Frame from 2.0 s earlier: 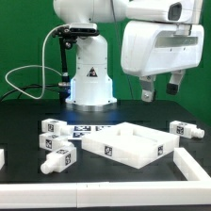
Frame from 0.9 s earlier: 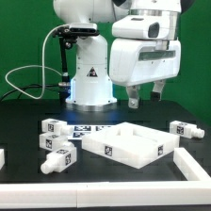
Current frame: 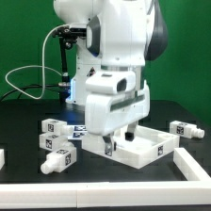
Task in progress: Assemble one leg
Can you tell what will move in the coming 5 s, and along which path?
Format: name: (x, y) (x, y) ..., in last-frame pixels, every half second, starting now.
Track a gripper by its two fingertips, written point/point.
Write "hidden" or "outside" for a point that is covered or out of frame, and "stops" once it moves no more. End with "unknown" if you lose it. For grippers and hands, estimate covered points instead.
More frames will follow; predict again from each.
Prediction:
white square tabletop: (131, 143) (131, 143) (129, 135) (126, 124) (121, 124) (142, 133) (146, 139) (132, 152) (135, 162) (146, 169) (146, 170)
gripper: (113, 150)/(129, 142) (107, 164)/(123, 154) (114, 160)/(117, 158) (110, 130)/(112, 129) (100, 135)/(102, 134) (106, 140)/(108, 140) (104, 146)/(106, 146) (82, 163)/(85, 163) (88, 171)/(91, 171) (99, 179)/(102, 179) (95, 179)/(106, 179)

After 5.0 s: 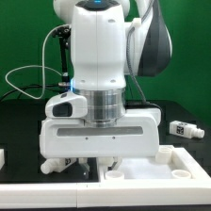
white table leg with threaded end: (60, 160) (60, 160) (60, 160) (60, 160) (60, 160) (60, 160) (62, 147) (64, 132) (73, 122) (86, 122) (107, 123)
gripper: (95, 179)/(106, 179) (78, 147)/(111, 142) (79, 145)/(104, 135) (78, 147)/(79, 134) (74, 149)/(64, 136) (69, 163)/(51, 149) (64, 162)/(56, 155) (55, 147)/(48, 142) (79, 122)/(80, 119) (78, 124)/(84, 121) (103, 123)/(116, 122)

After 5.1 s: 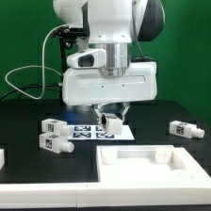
white table leg with threaded end: (111, 123) (116, 127) (121, 131) (125, 135) (125, 136) (125, 136) (125, 136) (125, 136) (125, 136) (125, 136) (130, 132)
gripper: (104, 123)/(117, 122) (113, 123)/(125, 122) (116, 130)/(128, 129) (120, 137)/(132, 136) (115, 134)/(139, 132) (109, 131)/(136, 129) (113, 131)/(141, 130) (112, 131)/(140, 131) (112, 133)/(140, 134) (117, 135)/(140, 137) (124, 135)/(136, 136)

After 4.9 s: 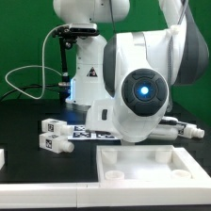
white table leg with threaded end: (126, 136) (142, 118) (146, 118) (162, 115) (165, 122) (178, 128) (181, 136) (184, 145) (184, 151) (183, 154) (183, 155)
gripper: (123, 135)/(134, 136) (137, 113)/(150, 113) (137, 116)/(151, 115) (154, 109)/(170, 107) (157, 113)/(174, 111) (169, 117)/(185, 116) (176, 127)/(192, 125) (173, 136)/(189, 134) (173, 143)/(189, 141) (173, 144)/(189, 143) (168, 139)/(199, 136)

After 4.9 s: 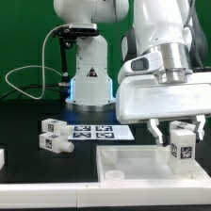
gripper: (170, 145)/(193, 142) (163, 137)/(201, 132) (167, 145)/(206, 142) (176, 144)/(194, 144) (178, 143)/(193, 147) (178, 143)/(188, 147) (170, 141)/(207, 146) (169, 144)/(209, 142) (177, 144)/(201, 143) (175, 144)/(193, 146) (176, 143)/(187, 147)

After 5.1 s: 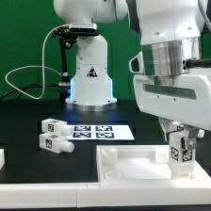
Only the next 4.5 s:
gripper: (176, 143)/(187, 147) (173, 142)/outside (167, 147)/(207, 144) (167, 148)/(199, 145) (174, 147)/(192, 147) (174, 145)/(185, 149) (169, 145)/(200, 149) (165, 148)/(205, 147) (169, 149)/(196, 147) (172, 148)/(189, 149)

